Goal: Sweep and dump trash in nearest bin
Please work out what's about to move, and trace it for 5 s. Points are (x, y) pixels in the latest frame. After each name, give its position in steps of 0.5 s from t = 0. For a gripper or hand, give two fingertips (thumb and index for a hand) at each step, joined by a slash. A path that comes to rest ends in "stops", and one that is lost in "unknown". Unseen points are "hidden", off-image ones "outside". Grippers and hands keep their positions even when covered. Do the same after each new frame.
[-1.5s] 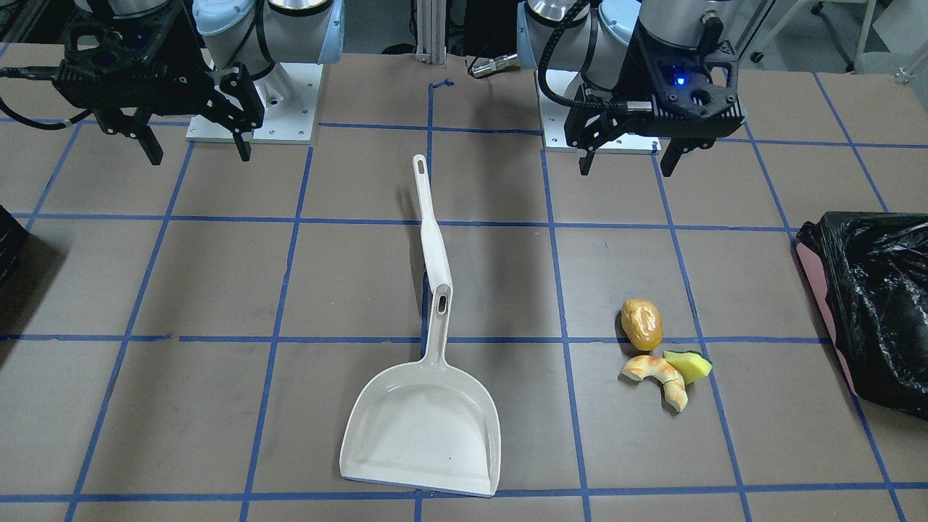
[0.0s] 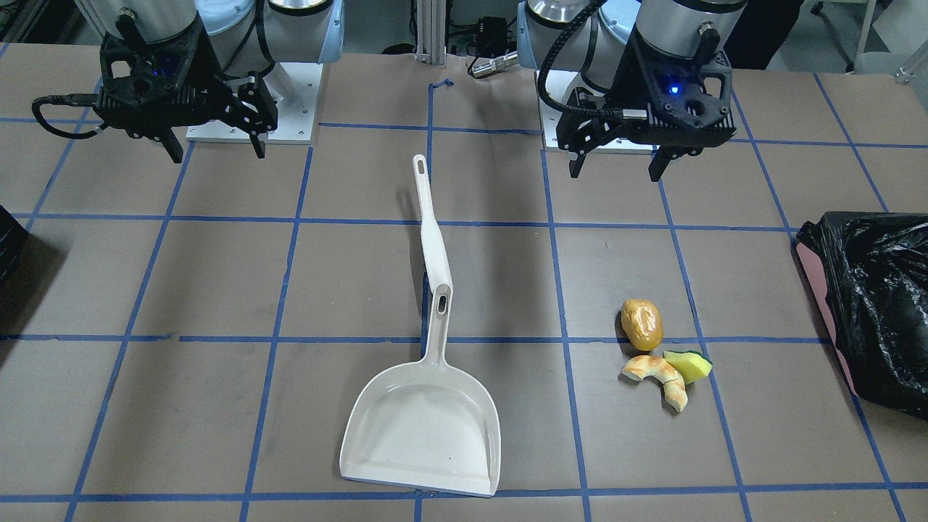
white dustpan: (423, 415) (423, 415) (423, 415) (423, 415) (423, 415) (423, 415) (423, 415) (423, 415) (424, 418) (426, 421) (451, 424)
robot's left gripper: (648, 179)/(575, 176) (648, 180)/(576, 177) (651, 179)/(578, 176) (656, 178)/(583, 176) (654, 239)/(583, 240) (582, 342)/(517, 343) (496, 363)/(435, 362) (460, 345)/(405, 340) (455, 340)/(410, 336) (442, 339)/(423, 337) (473, 355)/(454, 350)
robot's right gripper: (260, 156)/(184, 159) (318, 151)/(248, 160) (378, 152)/(318, 167) (419, 164)/(367, 178) (448, 173)/(402, 188) (439, 175)/(396, 188) (444, 176)/(403, 188) (442, 180)/(407, 190) (440, 182)/(409, 190) (436, 183)/(411, 189) (432, 184)/(414, 189)

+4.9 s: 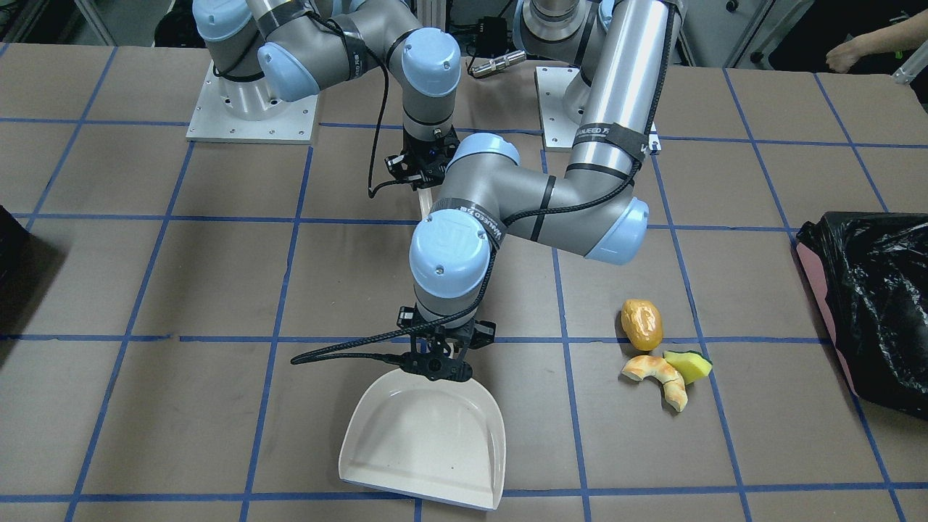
white hand brush: (432, 236) (436, 240) (440, 244) (440, 251) (436, 260) (437, 261) (457, 274) (483, 293) (513, 310) (559, 322) (583, 314)
white dustpan: (426, 423) (511, 424) (596, 425) (680, 405) (762, 366) (782, 356) (779, 356) (771, 356) (766, 357) stops
bystander's hand: (841, 70)/(828, 64) outside outside outside (867, 23)/(877, 28) outside outside outside outside outside outside
robot's left gripper: (454, 345)/(435, 342) (545, 383)/(526, 374) (644, 377)/(626, 363) (757, 358)/(741, 340) (854, 349)/(843, 329) (880, 360)/(873, 340) (860, 361)/(854, 342) (848, 358)/(842, 339) stops
robot's right gripper: (434, 184)/(412, 189) (430, 185)/(417, 188) (434, 186)/(420, 188) (444, 188)/(430, 189) (446, 190)/(432, 191) (453, 189)/(439, 189) (461, 193)/(447, 193) (506, 220)/(493, 218) (554, 246)/(540, 243) (612, 271)/(597, 266) (624, 260)/(611, 255)

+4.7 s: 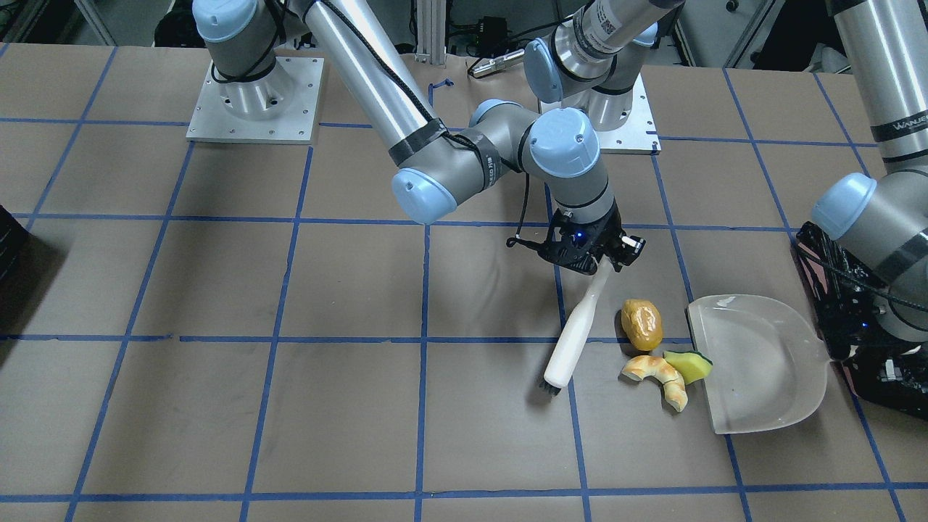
white hand brush: (579, 328) (587, 304) (596, 279) (616, 298) (640, 329) (664, 360) (685, 346) (705, 323) (714, 314) (685, 351) (656, 389)
golden-brown potato: (641, 323) (641, 323) (641, 323) (655, 327) (673, 333) (692, 338) (712, 339) (730, 338) (744, 338) stops
small croissant: (658, 378) (658, 378) (658, 378) (668, 385) (681, 392) (693, 400) (700, 404) stops
yellow-green sponge piece: (689, 365) (689, 365) (689, 365) (692, 368) (696, 372) (700, 376) (718, 379) (736, 380) (750, 381) stops
robot's right gripper: (619, 269)/(605, 264) (628, 251)/(615, 246) (636, 231)/(623, 226) (645, 237)/(632, 232) (668, 271)/(653, 268) (680, 296)/(665, 293) (708, 293)/(692, 290) (739, 269)/(723, 267) (737, 238)/(720, 236) (686, 286)/(670, 281) (664, 320)/(647, 316)

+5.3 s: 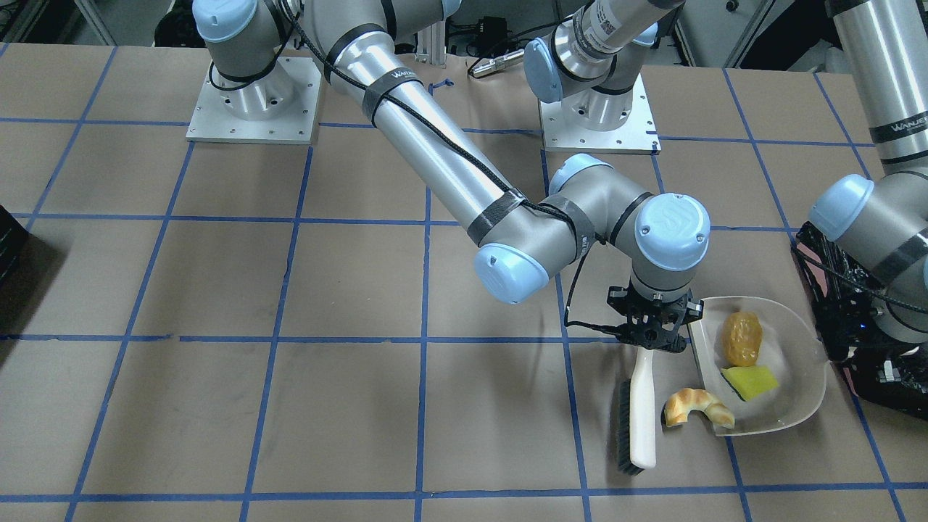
white hand brush: (639, 409) (657, 417) (679, 403) (703, 375) (691, 364) (621, 377) (557, 380) (515, 329) (479, 293) (449, 269) (441, 254)
white dustpan: (766, 362) (766, 362) (766, 362) (766, 362) (778, 356) (809, 338) (844, 314) (898, 261) hidden hidden hidden
golden-brown potato: (742, 338) (742, 338) (742, 338) (742, 338) (753, 330) (781, 311) (803, 296) hidden hidden (882, 276) (874, 274)
small croissant: (699, 406) (700, 406) (716, 403) (740, 399) (768, 389) (800, 370) (826, 355) hidden hidden hidden hidden
yellow-green sponge piece: (750, 381) (750, 381) (758, 378) (771, 372) (791, 361) (823, 341) (850, 325) hidden hidden hidden hidden
robot's left gripper: (845, 364)/(839, 345) (845, 364)/(839, 345) (844, 362)/(837, 344) (844, 362)/(837, 344) (845, 362)/(838, 344) (860, 357)/(851, 338) outside/(916, 287) outside outside outside outside
robot's right gripper: (658, 326)/(642, 323) (665, 336)/(649, 334) (687, 324)/(671, 324) (716, 288)/(700, 289) (705, 285)/(688, 285) (646, 305)/(629, 303) (567, 278)/(549, 277) (518, 238)/(502, 239) (493, 205)/(477, 206) (466, 194)/(452, 194) (453, 180)/(439, 181)

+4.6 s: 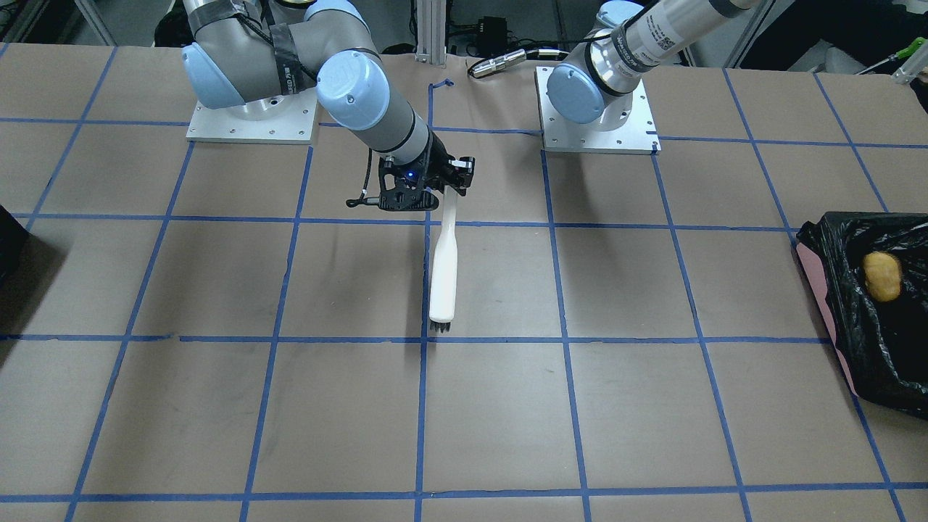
white hand brush: (444, 265) (441, 252) (437, 244) (431, 247) (426, 249) (426, 249) (426, 249) (426, 249) (429, 245) stops
white dustpan: hidden hidden hidden hidden hidden hidden hidden (738, 467) (615, 465) (516, 458) (453, 442)
robot's left gripper: outside outside outside outside outside outside (913, 399)/(885, 385) (762, 401)/(738, 393) (615, 394)/(593, 391) (529, 378)/(508, 374) (474, 359)/(454, 355)
robot's right gripper: (464, 192)/(450, 193) (452, 179)/(438, 180) (446, 179)/(433, 181) (437, 185)/(425, 186) (441, 183)/(428, 185) (442, 183)/(429, 184) (441, 184)/(428, 185) (439, 184)/(426, 186) (438, 186)/(424, 187) (441, 186)/(420, 188) (440, 191)/(411, 194)

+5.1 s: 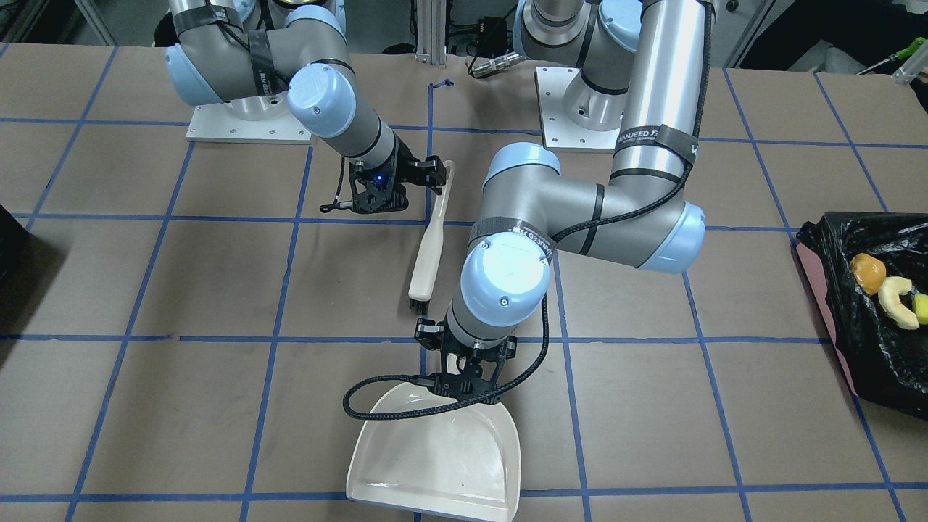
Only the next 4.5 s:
white dustpan: (436, 438) (429, 427) (423, 423) (417, 419) stops
robot's left gripper: (465, 355)/(445, 351) (451, 347)/(432, 344) (447, 346)/(427, 344) (435, 342)/(416, 340) (440, 340)/(409, 338) (464, 326)/(405, 329) (504, 245)/(441, 246) (528, 149)/(463, 145) (577, 164)/(511, 157) (662, 162)/(591, 154)
robot's right gripper: (438, 193)/(406, 196) (412, 198)/(367, 203) (375, 190)/(320, 197) (303, 187)/(239, 195) (277, 177)/(205, 184) (272, 167)/(198, 174) stops

